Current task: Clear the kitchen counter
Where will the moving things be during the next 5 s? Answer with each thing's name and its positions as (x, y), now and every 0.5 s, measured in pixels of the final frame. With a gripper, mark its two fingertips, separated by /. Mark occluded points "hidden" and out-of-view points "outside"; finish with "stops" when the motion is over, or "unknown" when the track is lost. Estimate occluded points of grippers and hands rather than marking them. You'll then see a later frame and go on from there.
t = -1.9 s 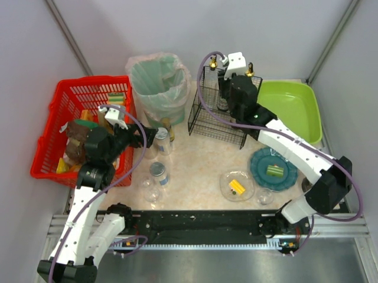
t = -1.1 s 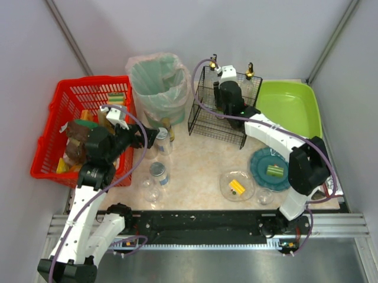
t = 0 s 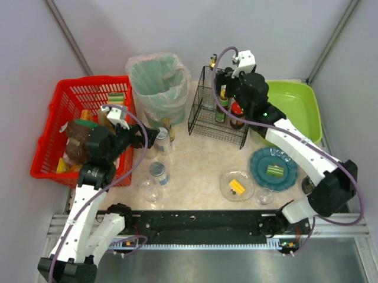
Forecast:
small yellow oil bottle: (169, 130) (169, 130) (169, 130) (169, 130) (169, 130) (170, 130) (183, 117) (200, 100) (207, 96) (206, 101) (206, 105)
robot's left gripper: (141, 126)/(158, 129) (137, 126)/(155, 128) (127, 125)/(146, 125) (134, 125)/(152, 129) stops
robot's right gripper: (213, 80)/(234, 75) (175, 112)/(183, 105) (159, 122)/(171, 116) (159, 122)/(171, 117) (161, 123)/(170, 120) (166, 121)/(169, 120) (181, 108)/(185, 106) (209, 83)/(214, 82) (206, 87)/(211, 86) (207, 95)/(211, 95) (202, 96)/(213, 95)

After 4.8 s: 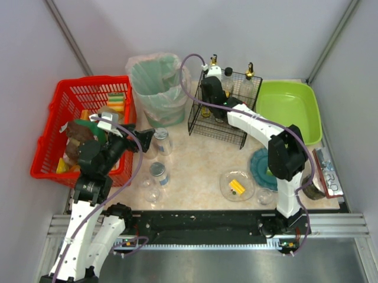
spice jar with blue label: (159, 173) (159, 173) (159, 173) (159, 173) (159, 173) (159, 173) hidden hidden hidden (230, 122) (234, 126)
robot's left gripper: (136, 124)/(154, 129) (137, 124)/(155, 129) (141, 125)/(158, 130) (119, 115)/(140, 119) (111, 135)/(132, 142) (117, 138)/(137, 145) (118, 137)/(137, 144) (120, 132)/(140, 138) (128, 125)/(147, 130) (130, 123)/(149, 128) (133, 122)/(152, 127)
robot's right gripper: (206, 96)/(210, 95) (199, 92)/(216, 91) (198, 94)/(216, 89) (176, 165)/(189, 148) (152, 177)/(166, 159) (150, 174)/(163, 160) (161, 170)/(170, 160) (198, 119)/(211, 115) (217, 106)/(231, 104) (227, 112)/(241, 111) (225, 117)/(239, 116)

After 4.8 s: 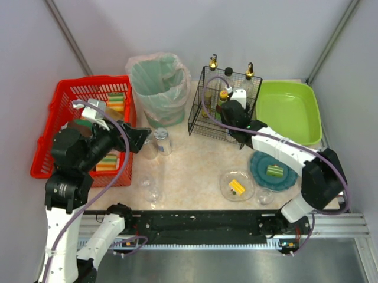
spice jar with blue label: (163, 141) (163, 141) (163, 141) (163, 141) (163, 141) (163, 141) (165, 140) (181, 134) (199, 116) stops
robot's left gripper: (131, 123)/(150, 128) (138, 126)/(156, 129) (138, 128)/(156, 130) (146, 130)/(164, 132) (156, 133)/(176, 134) (153, 135)/(172, 134) (158, 136)/(171, 135) (173, 125)/(186, 127) (188, 106)/(201, 108) (191, 108)/(203, 111) (193, 110)/(206, 114)
robot's right gripper: (227, 118)/(240, 118) (225, 119)/(241, 119) (231, 120)/(244, 120) (230, 114)/(252, 115) (233, 113)/(256, 115) (232, 121)/(255, 123) (234, 121)/(257, 123) (242, 119)/(265, 122) (250, 121)/(273, 125) (250, 124)/(273, 127) (249, 125)/(271, 129)

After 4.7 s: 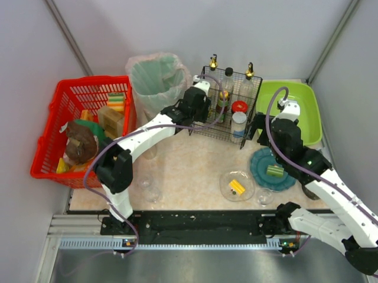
glass jar with beige contents: (148, 144) (148, 144) (148, 144) (148, 144) (148, 144) (148, 144) (148, 144) (148, 144) (167, 138) (194, 128) (216, 121)
robot's left gripper: (192, 110)/(204, 114) (190, 107)/(208, 113) (169, 97)/(192, 100) (133, 132)/(156, 132) (133, 138)/(154, 138) (133, 140)/(152, 137) (139, 140)/(157, 138) (141, 137)/(157, 135) (150, 139)/(166, 138) (172, 123)/(188, 125) (203, 107)/(218, 112)
robot's right gripper: (249, 125)/(272, 129) (248, 125)/(270, 129) (246, 127)/(268, 131) (239, 131)/(260, 134) (237, 132)/(258, 134) (237, 132)/(258, 134) (236, 133)/(257, 134) (237, 132)/(259, 134) (240, 131)/(261, 133) (249, 127)/(271, 130) (260, 126)/(281, 131)

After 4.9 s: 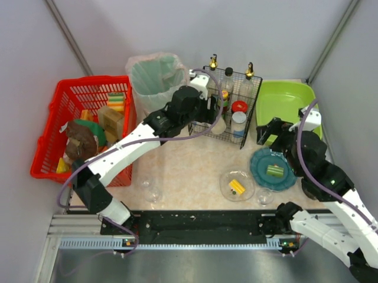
clear glass plate: (237, 185) (237, 185) (237, 185) (237, 185) (237, 185) (237, 185) (237, 185) (237, 185) (237, 185) (236, 185) (226, 186)
yellow food piece: (237, 187) (237, 187) (237, 187) (237, 187) (237, 187) (237, 187) (237, 187) (237, 187) (237, 187) (235, 187) (226, 187)
robot's left gripper: (201, 106)/(217, 111) (211, 106)/(227, 113) (215, 104)/(230, 113) (214, 107)/(228, 116) (212, 108)/(229, 117) (213, 106)/(231, 116) (202, 118)/(220, 125) (208, 171)/(215, 172) (215, 181)/(221, 182) (219, 181)/(221, 181) (211, 180)/(211, 180)
robot's right gripper: (259, 126)/(280, 131) (263, 128)/(285, 133) (264, 130)/(286, 135) (264, 131)/(286, 136) (264, 132)/(286, 137) (264, 133)/(286, 137) (255, 137)/(277, 140) stops

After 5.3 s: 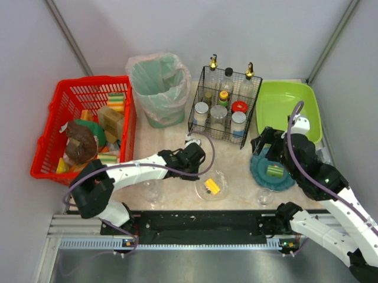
clear glass plate: (212, 185) (198, 194) stops
yellow food piece: (212, 186) (198, 195) stops
teal plate: (273, 169) (273, 169) (273, 169) (273, 169) (273, 169) (273, 169) (273, 169) (261, 170) (244, 171) (231, 173) (229, 162)
green food piece: (275, 171) (275, 171) (275, 171) (275, 171) (275, 171) (275, 171) (274, 172) (263, 172) (245, 174) (231, 176) (229, 165)
robot's left gripper: (196, 178)/(196, 178) (181, 188)/(181, 188) (177, 177)/(190, 178) (220, 168)/(231, 169) (241, 170)/(249, 169) (253, 173)/(259, 171) (258, 170)/(258, 170) (244, 172)/(244, 172) (226, 171)/(226, 171) (213, 173)/(213, 173) (210, 164)/(210, 164)
robot's right gripper: (253, 140)/(274, 144) (248, 140)/(269, 144) (248, 140)/(268, 143) (253, 139)/(274, 143) (256, 141)/(275, 145) (261, 145)/(279, 149) (265, 148)/(284, 152) (266, 151)/(285, 155) (261, 151)/(281, 154) (250, 150)/(269, 153) (244, 152)/(263, 156)

